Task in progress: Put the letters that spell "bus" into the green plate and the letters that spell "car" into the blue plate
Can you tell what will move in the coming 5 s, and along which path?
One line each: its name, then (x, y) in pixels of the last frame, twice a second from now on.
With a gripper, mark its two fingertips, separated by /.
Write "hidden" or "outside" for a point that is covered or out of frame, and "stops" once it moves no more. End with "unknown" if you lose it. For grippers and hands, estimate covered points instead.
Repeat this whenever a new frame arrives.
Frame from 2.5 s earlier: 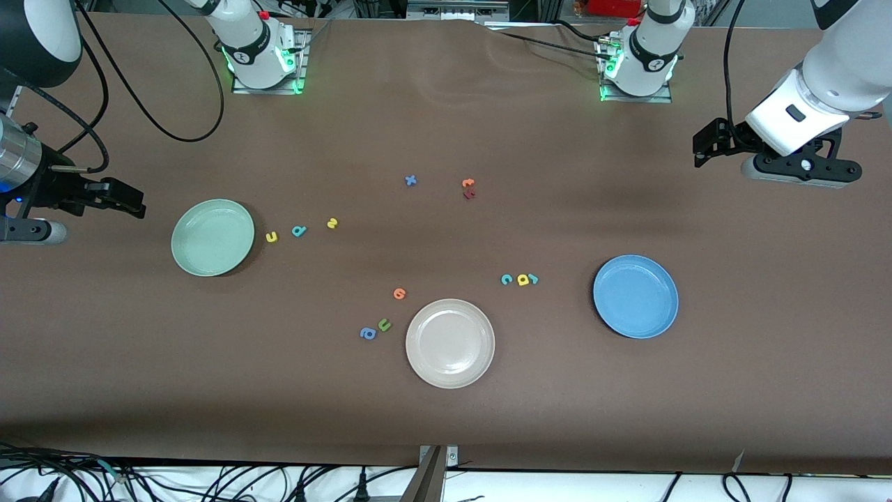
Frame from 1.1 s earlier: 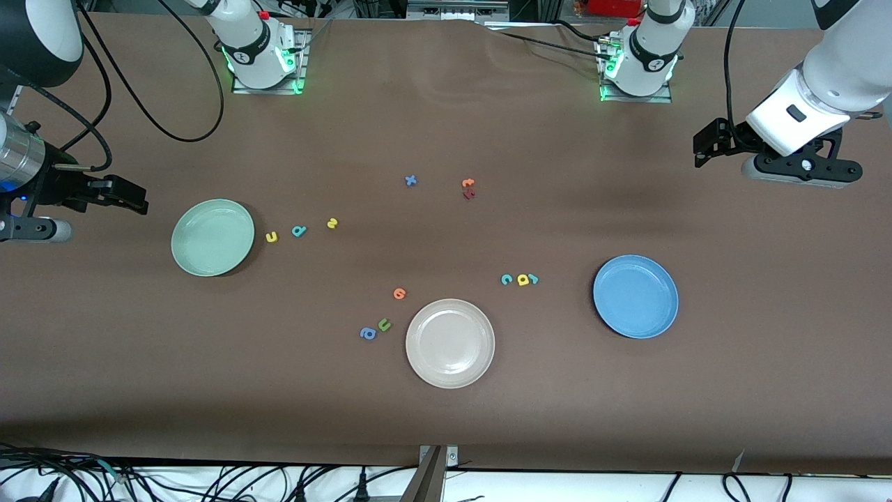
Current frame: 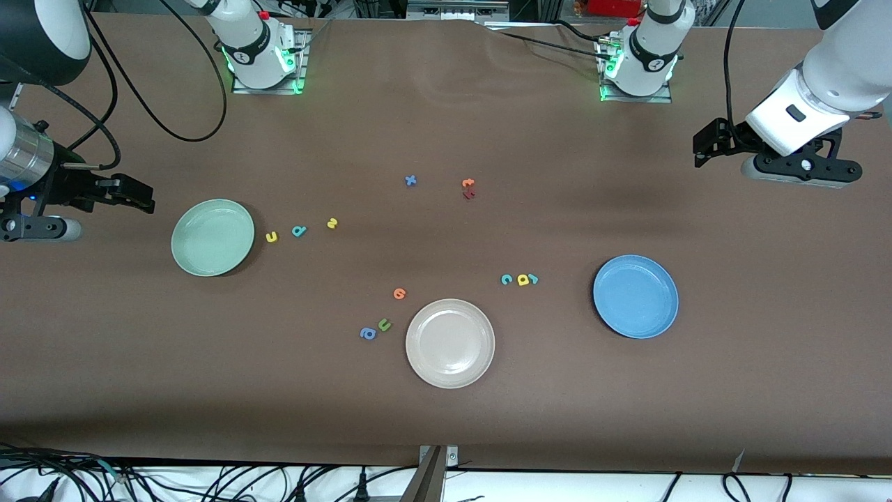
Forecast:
robot's right gripper: (95, 207)/(151, 208) (96, 207)/(151, 208) (96, 204)/(151, 205) (97, 204)/(152, 205) (99, 203)/(154, 204) (104, 203)/(158, 205) (192, 213)/(240, 221) (243, 220)/(280, 232) (266, 218)/(297, 233) (282, 226)/(310, 241) (291, 229)/(313, 241)

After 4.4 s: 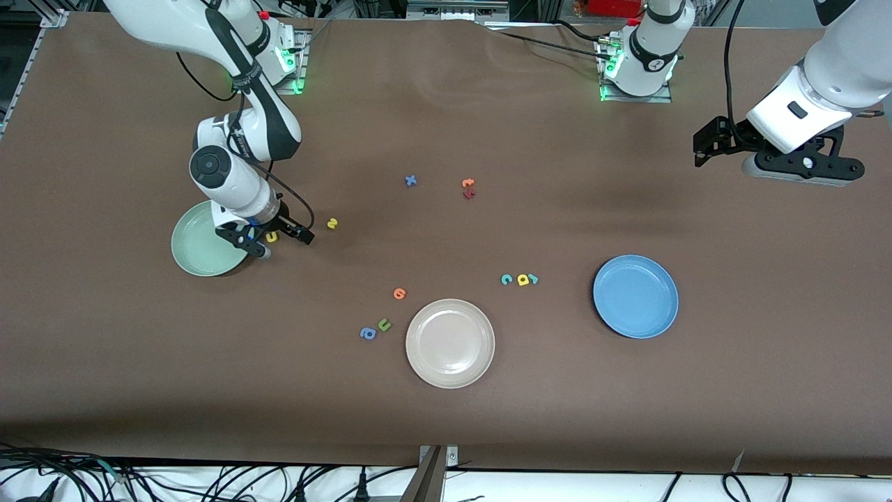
robot's right gripper: (280, 225)/(308, 240) (291, 229)/(313, 241) (294, 228)/(311, 237) (298, 231)/(307, 235) (256, 220)/(266, 225) (193, 225)/(204, 227) (186, 230)/(217, 234) (250, 215)/(285, 227) (310, 217)/(338, 230) (320, 218)/(342, 229) (325, 219)/(338, 226)

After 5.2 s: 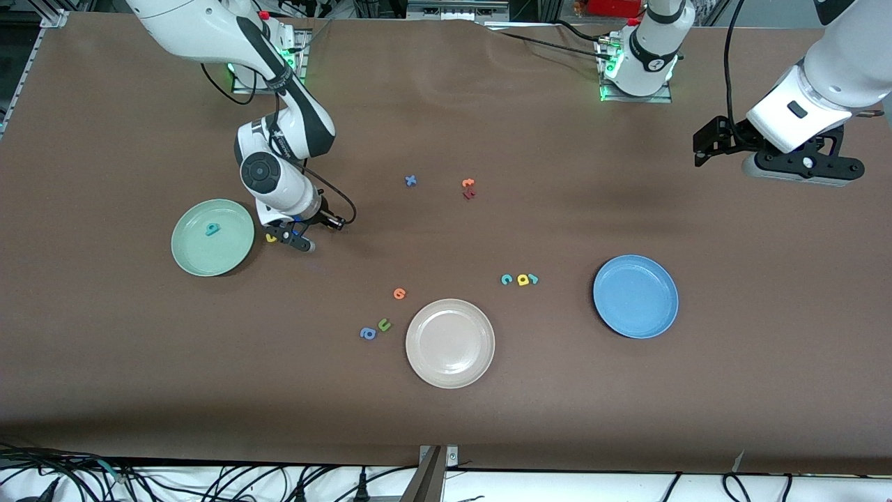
robot's left gripper: (698, 161)/(754, 168) (698, 161)/(754, 168) (694, 167)/(748, 173) (694, 170)/(748, 177) (694, 170)/(748, 177) (683, 168)/(737, 175) (648, 178)/(698, 187) (585, 247)/(630, 254) (526, 263)/(563, 271) (525, 270)/(552, 280) (524, 264)/(545, 278)
robot's right gripper: (326, 220)/(337, 225) (328, 221)/(335, 224) (270, 212)/(279, 215) (220, 215)/(228, 217) (215, 219)/(240, 224) (246, 219)/(276, 236) (265, 228)/(281, 240) (268, 232)/(281, 241) (268, 232)/(281, 240) (268, 229)/(281, 237) (273, 232)/(276, 234)

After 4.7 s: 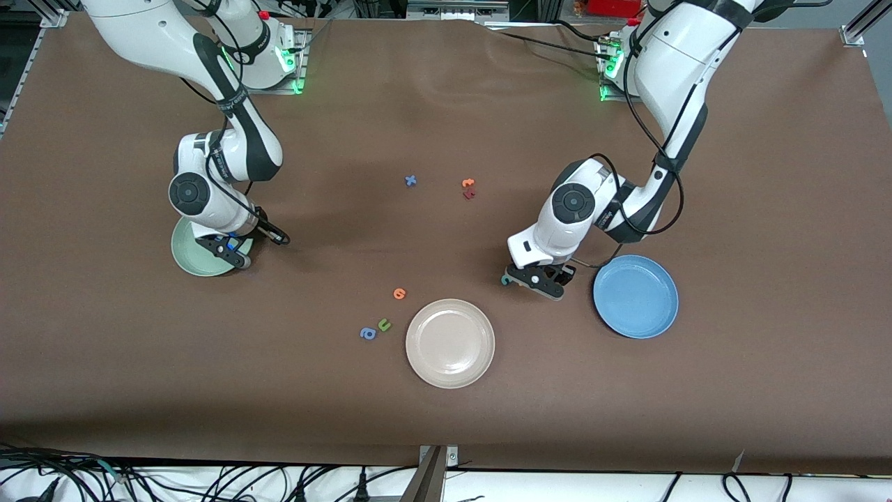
yellow letter a: hidden (523, 280) (523, 280) (523, 280) (523, 280) (523, 280) (523, 280) (523, 280) (523, 280) (520, 279) (556, 286)
robot's left gripper: (523, 269)/(548, 281) (523, 268)/(541, 281) (526, 271)/(539, 282) (528, 274)/(537, 281) (562, 279)/(571, 285) (611, 285)/(624, 293) (555, 264)/(586, 288) (516, 263)/(535, 292) (516, 261)/(529, 290) (518, 269)/(525, 284) (534, 283)/(539, 292)
robot's right gripper: (272, 231)/(277, 235) (270, 231)/(273, 233) (201, 221)/(205, 222) (190, 226)/(194, 226) (180, 232)/(199, 235) (153, 235)/(193, 239) (135, 231)/(181, 236) (120, 217)/(170, 220) (110, 205)/(160, 208) stops

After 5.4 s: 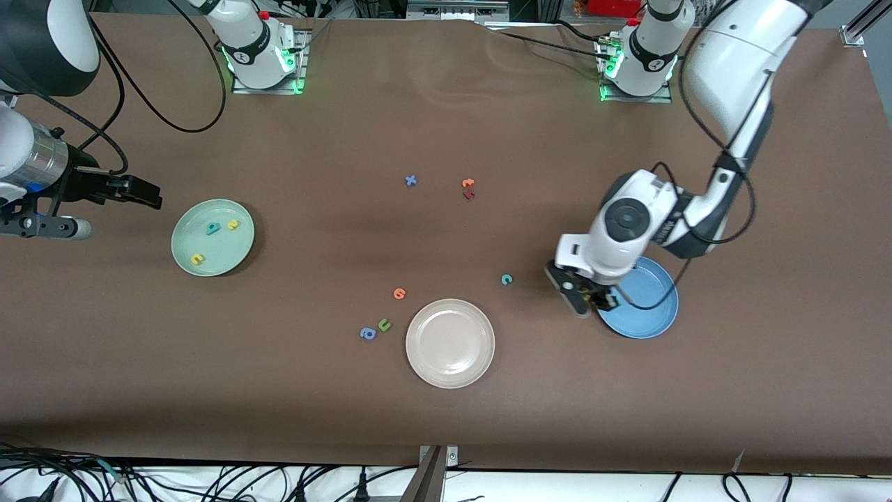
yellow letter a: (587, 293) hidden (638, 314) stops
teal letter c: (506, 279) (506, 279) (506, 279) hidden hidden hidden hidden hidden hidden (633, 298) (633, 298)
robot's left gripper: (585, 291)/(592, 301) (613, 286)/(628, 305) (544, 259)/(570, 287) (501, 258)/(528, 284) (495, 268)/(518, 294) (503, 280)/(510, 288) (522, 278)/(528, 285) (608, 291)/(615, 298) (616, 282)/(641, 306) (646, 240)/(693, 263) (674, 176)/(730, 188)

